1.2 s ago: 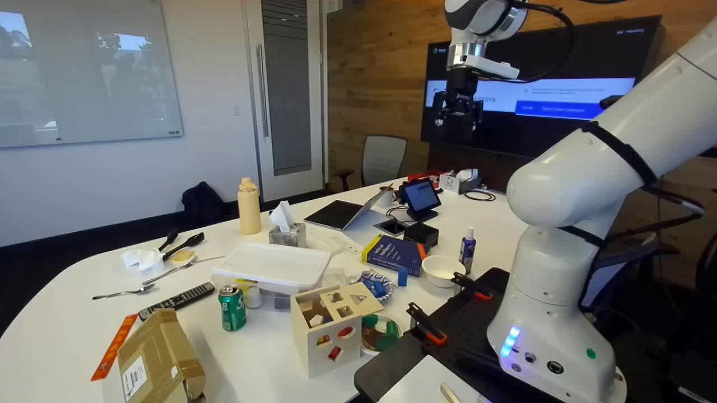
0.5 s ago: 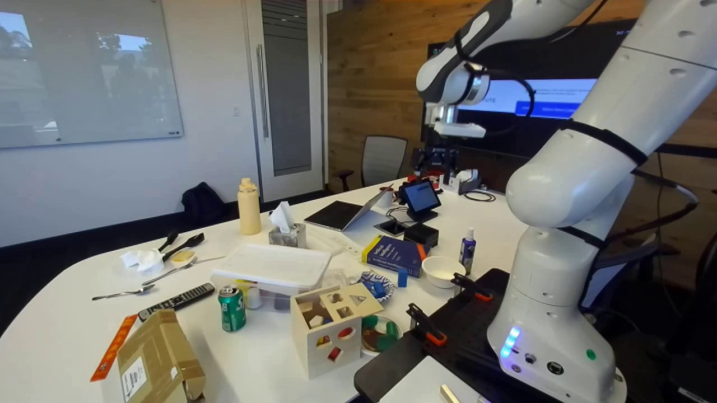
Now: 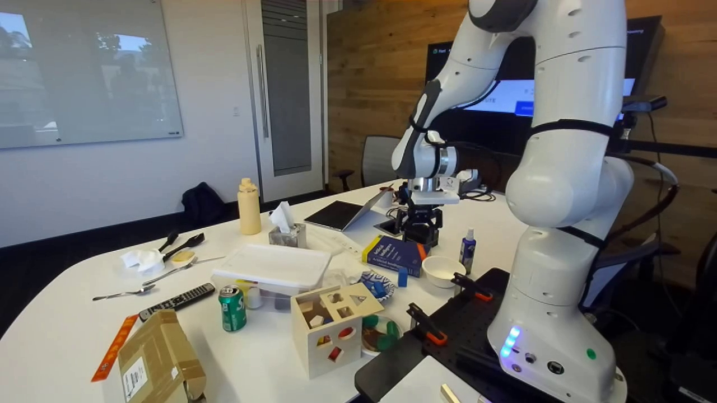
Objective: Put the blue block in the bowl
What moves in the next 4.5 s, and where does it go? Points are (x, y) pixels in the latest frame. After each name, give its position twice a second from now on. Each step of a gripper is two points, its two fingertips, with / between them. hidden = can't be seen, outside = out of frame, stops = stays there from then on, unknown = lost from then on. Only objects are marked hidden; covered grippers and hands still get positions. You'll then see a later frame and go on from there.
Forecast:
blue block: (402, 278) (402, 278) (402, 278) (402, 278) (404, 271) (416, 254) (433, 248) (440, 261) (441, 268) (441, 270)
gripper: (430, 238)/(406, 240) (419, 259)/(395, 259) (417, 266)/(394, 266) (409, 275)/(396, 275) (406, 276)/(398, 276) (418, 249)/(409, 248) (440, 246)/(431, 245) (446, 261)/(438, 260) (448, 269)/(438, 268) (454, 268)/(431, 266)

